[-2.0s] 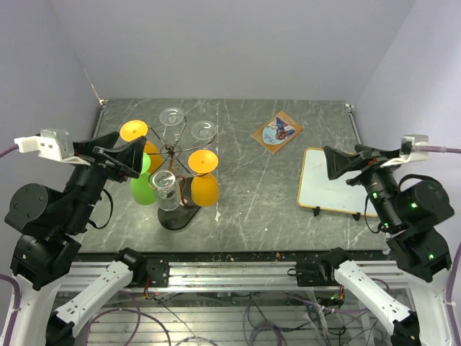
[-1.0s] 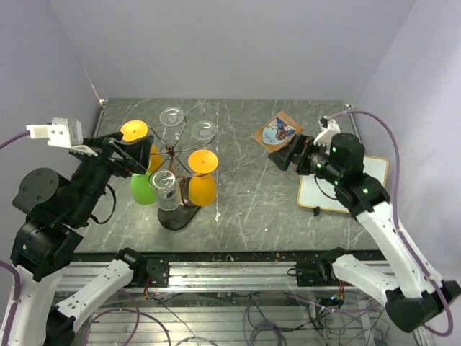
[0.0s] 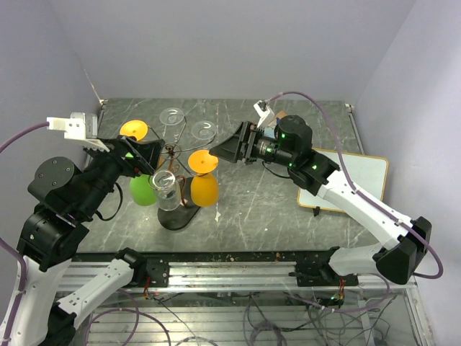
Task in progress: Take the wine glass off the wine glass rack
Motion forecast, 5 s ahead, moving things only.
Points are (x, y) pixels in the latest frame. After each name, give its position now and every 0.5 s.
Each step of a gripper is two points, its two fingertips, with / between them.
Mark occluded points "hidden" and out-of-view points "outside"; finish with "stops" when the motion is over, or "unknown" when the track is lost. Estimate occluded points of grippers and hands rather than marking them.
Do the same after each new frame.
orange wine glass: (204, 179) (204, 179) (203, 179) (207, 173) (206, 173) (201, 175) (199, 176) (209, 167) (237, 158) (254, 144) (249, 147)
robot's left gripper: (136, 137)/(163, 139) (136, 137)/(162, 139) (136, 136)/(162, 139) (136, 135)/(162, 137) (136, 135)/(162, 138) (136, 135)/(162, 138) (136, 136)/(163, 138) (139, 136)/(165, 139) (193, 122)/(209, 128) (236, 138)/(245, 143) (222, 146)/(232, 152)
robot's right gripper: (210, 151)/(222, 152) (207, 153)/(213, 153) (208, 154)/(211, 154) (210, 151)/(210, 151) (209, 154)/(210, 154) (208, 157)/(208, 157) (201, 151)/(201, 152) (207, 138)/(207, 138) (240, 137)/(241, 138) (259, 133)/(260, 133) (255, 137)/(256, 137)

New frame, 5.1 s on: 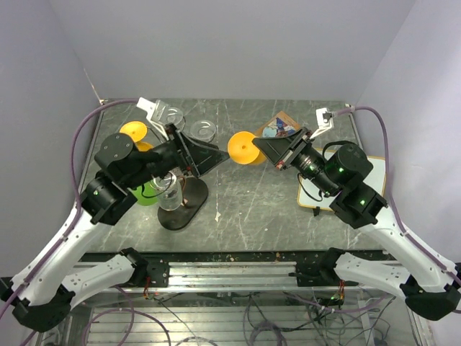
orange wine glass: (248, 148) (240, 149) (239, 149) (243, 147) (254, 153) (251, 165) (262, 159) (275, 141) (271, 154) (272, 157) (270, 159)
robot's left gripper: (217, 148)/(228, 154) (227, 155)/(232, 157) (234, 158)/(234, 158) (233, 155)/(233, 155) (231, 162)/(231, 162) (214, 175)/(214, 175) (223, 156)/(213, 164) (201, 148)/(208, 156) (183, 146)/(196, 153) (159, 149)/(175, 156) (143, 159)/(163, 162)
robot's right gripper: (254, 139)/(255, 139) (248, 140)/(249, 140) (250, 143)/(255, 142) (264, 167)/(277, 161) (265, 171)/(271, 160) (266, 184)/(264, 177) (278, 183)/(277, 181) (281, 136)/(282, 136) (267, 143)/(268, 143) (265, 150)/(265, 150) (262, 145)/(272, 151)

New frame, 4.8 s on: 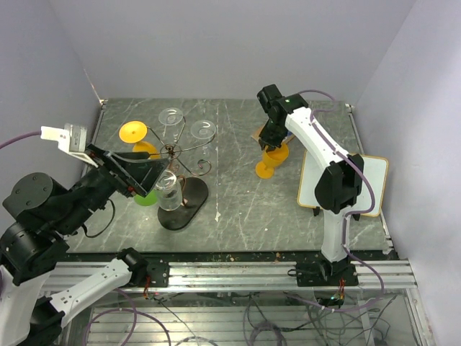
robot's left gripper: (149, 153)/(167, 158) (143, 168)/(167, 169) (146, 167)/(170, 172) (158, 169)/(180, 175) (154, 173)/(178, 182) (155, 170)/(178, 182) (155, 170)/(177, 183) (157, 173)/(178, 190) (160, 176)/(179, 191) (161, 176)/(177, 188) (161, 177)/(177, 188)
robot's right gripper: (264, 150)/(267, 151) (260, 133)/(281, 146) (264, 135)/(288, 143) (264, 134)/(287, 136) (262, 140)/(285, 142) (263, 143)/(286, 145) (264, 144)/(287, 146) (266, 145)/(289, 147) stops

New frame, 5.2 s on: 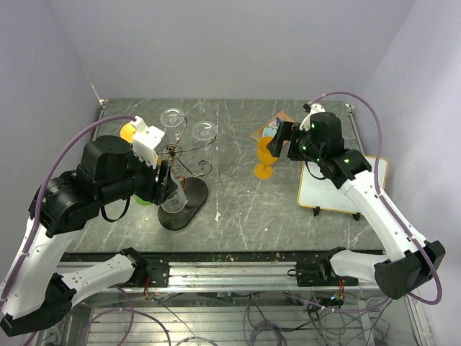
robot's left gripper: (161, 177)/(177, 187) (160, 177)/(176, 187) (157, 178)/(173, 189) (160, 177)/(175, 189) (157, 179)/(172, 190) (157, 179)/(173, 190) (161, 177)/(177, 189) (159, 179)/(174, 191) (154, 177)/(170, 189) stops
robot's right gripper: (268, 146)/(292, 148) (268, 146)/(292, 148) (268, 147)/(292, 148) (267, 148)/(291, 149) (257, 154)/(278, 150) (229, 185)/(241, 166) (223, 190)/(234, 168) (223, 189)/(235, 167) (223, 188)/(236, 166) (223, 186)/(236, 164) (221, 181)/(237, 162)

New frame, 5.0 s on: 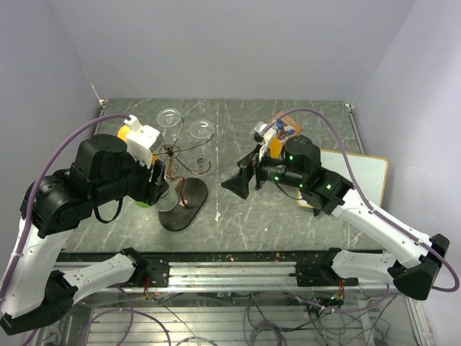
robot's right gripper: (222, 183)/(237, 163) (209, 164)/(220, 159) (202, 163)/(205, 163) (204, 166)/(205, 166) (211, 160)/(211, 160) (210, 164)/(211, 164) (217, 164)/(224, 152) (210, 181)/(209, 161) (199, 176)/(197, 168) (196, 167)/(196, 165) (198, 169)/(198, 167)

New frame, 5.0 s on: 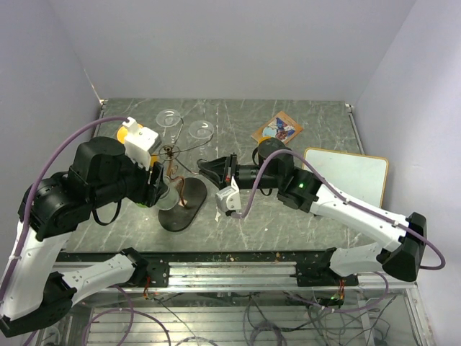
clear wine glass: (165, 192) (167, 190) (166, 187) (166, 187) (177, 186) (184, 193) (187, 195) (190, 197) (197, 200) (210, 198) (212, 190)
robot's left gripper: (149, 177)/(166, 187) (149, 179)/(167, 188) (154, 172)/(171, 183) (161, 169)/(177, 180) (172, 164)/(187, 176) (178, 177)/(190, 191) (179, 177)/(191, 191) (180, 177)/(192, 191) (189, 181)/(198, 196) (198, 176)/(208, 185) (196, 169)/(208, 172)
robot's right gripper: (199, 169)/(198, 168) (202, 171)/(201, 169) (202, 171)/(201, 170) (202, 171)/(202, 170) (201, 171)/(200, 169) (201, 175)/(200, 169) (201, 180)/(198, 167) (204, 178)/(202, 161) (224, 194)/(226, 176) (244, 200)/(251, 184) (240, 219)/(241, 214)

